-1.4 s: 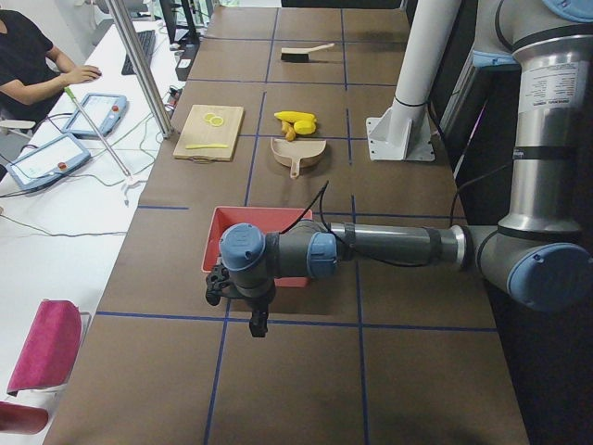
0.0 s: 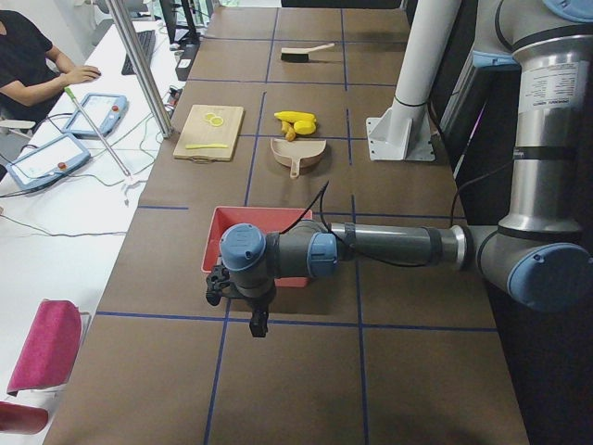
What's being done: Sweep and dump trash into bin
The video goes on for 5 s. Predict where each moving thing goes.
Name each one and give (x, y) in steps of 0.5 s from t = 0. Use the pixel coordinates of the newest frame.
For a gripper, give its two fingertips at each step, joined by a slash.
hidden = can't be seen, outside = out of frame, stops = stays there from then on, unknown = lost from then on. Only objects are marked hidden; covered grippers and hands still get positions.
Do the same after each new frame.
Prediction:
robot's left gripper: (264, 329)/(269, 295) (264, 329)/(269, 295) (253, 306)/(261, 274) (248, 257)/(263, 231) (247, 206)/(267, 186) (246, 174)/(268, 158) (251, 164)/(273, 151) (253, 156)/(276, 144) (257, 156)/(280, 144) stops
robot's right gripper: (300, 4)/outside (300, 5)/outside (299, 4)/outside (296, 4)/outside (290, 4)/outside (290, 7)/(291, 1) (296, 14)/(300, 9) (310, 29)/(312, 22) (314, 40)/(316, 32) (315, 48)/(317, 39) (317, 54)/(318, 45)

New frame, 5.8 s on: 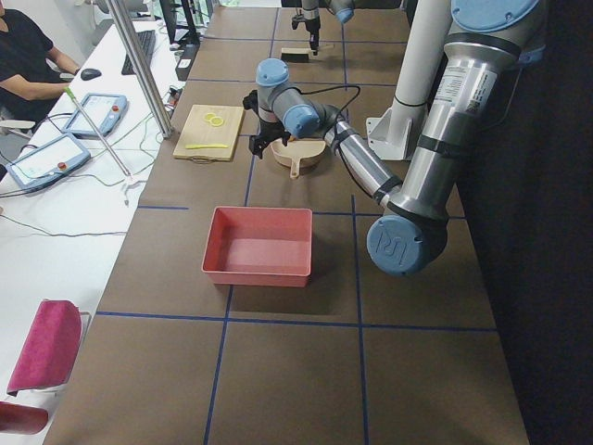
hand brush with black bristles: (301, 53) (301, 52) (300, 49) (298, 47) (297, 45) (295, 43) (294, 41) (293, 39) (292, 38) (292, 39) (294, 45)
robot's left gripper: (261, 157)/(284, 146) (261, 157)/(284, 146) (262, 157)/(285, 148) (270, 156)/(295, 151) (277, 156)/(301, 154) (278, 154)/(302, 153) (282, 160)/(306, 159) (282, 169)/(305, 169) (285, 172)/(307, 172) (290, 174)/(304, 174) (290, 173)/(298, 173)
robot's right gripper: (317, 55)/(318, 50) (318, 54)/(318, 52) (317, 51)/(317, 49) (315, 49)/(316, 47) (314, 48)/(315, 45) (313, 45)/(314, 43) stops

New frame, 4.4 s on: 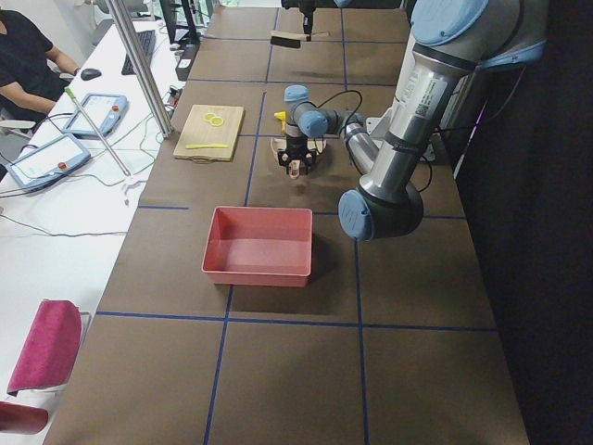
hand brush with black bristles: (292, 38) (294, 44) (295, 50) (296, 58) (297, 70) (297, 84) (296, 97) (298, 108) (299, 116) (299, 122) (298, 127)
yellow toy corn cob: (295, 117) (295, 117) (295, 117) (295, 117) (295, 117) (295, 117) (295, 117) (295, 119) (295, 124) (297, 131) (298, 135)
toy ginger root: (288, 131) (287, 130) (286, 129) (285, 128) (284, 128) (284, 128) (284, 128) (283, 129) (282, 133) (280, 138) (280, 142)
yellow toy potato: hidden hidden (305, 127) (305, 127) (305, 127) (305, 127) (305, 127) (305, 128) (307, 132) (310, 138) (311, 142)
robot's right gripper: (310, 41)/(311, 39) (310, 41)/(311, 39) (313, 50)/(314, 48) (314, 59)/(314, 57) (316, 71)/(316, 67) (317, 85)/(317, 82) (315, 98)/(315, 94) (317, 108)/(317, 104) (323, 114)/(323, 110) (323, 120)/(322, 116) (319, 128)/(318, 124)

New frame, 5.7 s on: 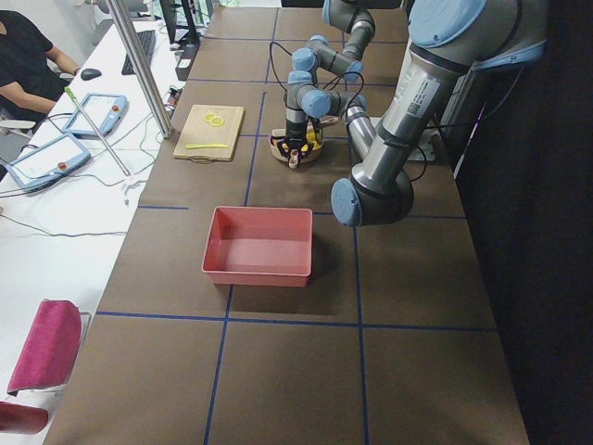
beige dustpan: (296, 149) (295, 149) (295, 149) (294, 148) (293, 144) (291, 138) (283, 129) (271, 125) (251, 131) (243, 158) (240, 194)
hand brush with black bristles: (296, 133) (294, 128) (293, 123) (291, 114) (288, 88) (287, 66) (289, 53) (291, 43) (294, 41) stops
yellow toy corn cob: (298, 139) (298, 139) (298, 138) (298, 137) (296, 132) (293, 126) (286, 115) (274, 111) (254, 121) (245, 147) (243, 180)
toy ginger root: (282, 146) (281, 146) (281, 146) (280, 145) (278, 140) (275, 134) (268, 125) (256, 123) (236, 131) (227, 162) (223, 203)
yellow toy potato: (310, 146) (311, 145) (312, 145) (312, 144) (310, 139) (309, 135) hidden hidden hidden hidden (260, 198)
robot's left gripper: (290, 166)/(298, 167) (290, 166)/(298, 167) (290, 166)/(298, 167) (289, 170)/(297, 170) (294, 167)/(301, 167) (291, 162)/(299, 161) (286, 155)/(294, 154) (280, 147)/(289, 145) (266, 158)/(275, 155) (266, 184)/(275, 179) (272, 225)/(281, 218)
robot's right gripper: (318, 131)/(317, 128) (318, 130)/(317, 126) (317, 122)/(316, 118) (314, 114)/(313, 111) (311, 90)/(311, 87) (305, 67)/(305, 64) (308, 52)/(308, 48) (311, 42)/(311, 39) (312, 39)/(312, 36) (315, 43)/(315, 40) (314, 45)/(315, 43)

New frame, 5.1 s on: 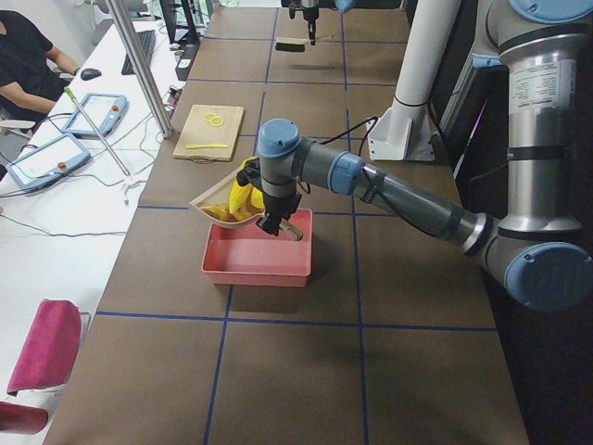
beige dustpan: (239, 203) (241, 229) (245, 249) (251, 257) (257, 258) (262, 248) (263, 245) (264, 230) (265, 211) (267, 196) (269, 181)
hand brush with black bristles: (296, 44) (297, 44) (298, 45) (298, 45) (298, 45) (298, 45) (299, 45) (302, 46) (303, 49) (302, 53) (302, 55)
yellow toy corn cob: (242, 188) (247, 213) (252, 232) (257, 241) (260, 242) (260, 232) stops
toy ginger root: (222, 212) (226, 235) (228, 250) hidden hidden (243, 260) stops
yellow toy potato: (260, 198) (264, 222) (269, 240) (276, 246) (285, 253) (296, 260) (290, 266) (285, 269) stops
robot's left gripper: (275, 233)/(283, 226) (282, 264)/(290, 257) (280, 283)/(290, 278) (283, 286)/(294, 282) (283, 276)/(295, 275) (280, 257)/(294, 257) (280, 255)/(294, 255) (281, 243)/(294, 243) (285, 224)/(297, 224) (286, 214)/(298, 213) (288, 199)/(300, 198)

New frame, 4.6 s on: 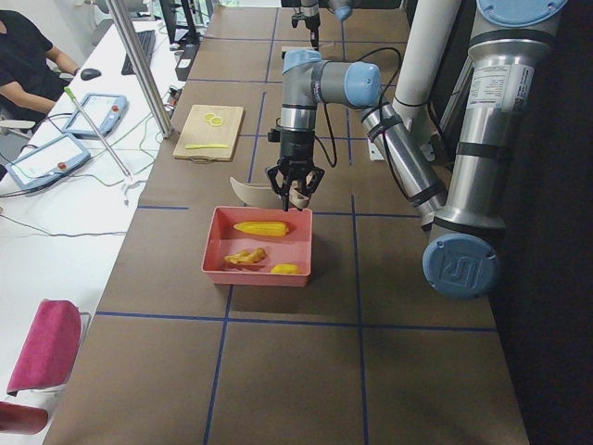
beige dustpan: (267, 194) (269, 179) (271, 164) (279, 154) (285, 145) (286, 145) (286, 145) (288, 147) (292, 152) stops
robot's left gripper: (286, 212)/(298, 211) (288, 198)/(300, 196) (290, 186)/(301, 184) (292, 173)/(303, 171) (284, 171)/(294, 171) (288, 162)/(297, 162) (282, 166)/(291, 166) (284, 168)/(293, 169) (288, 173)/(296, 173) (291, 172)/(298, 173) (289, 169)/(300, 170)
robot's right gripper: (318, 53)/(319, 50) (318, 53)/(318, 51) (317, 54)/(318, 48) (311, 49)/(312, 41) (297, 35)/(299, 27) (294, 30)/(296, 23) (292, 21)/(292, 13) (292, 14)/(291, 7) stops

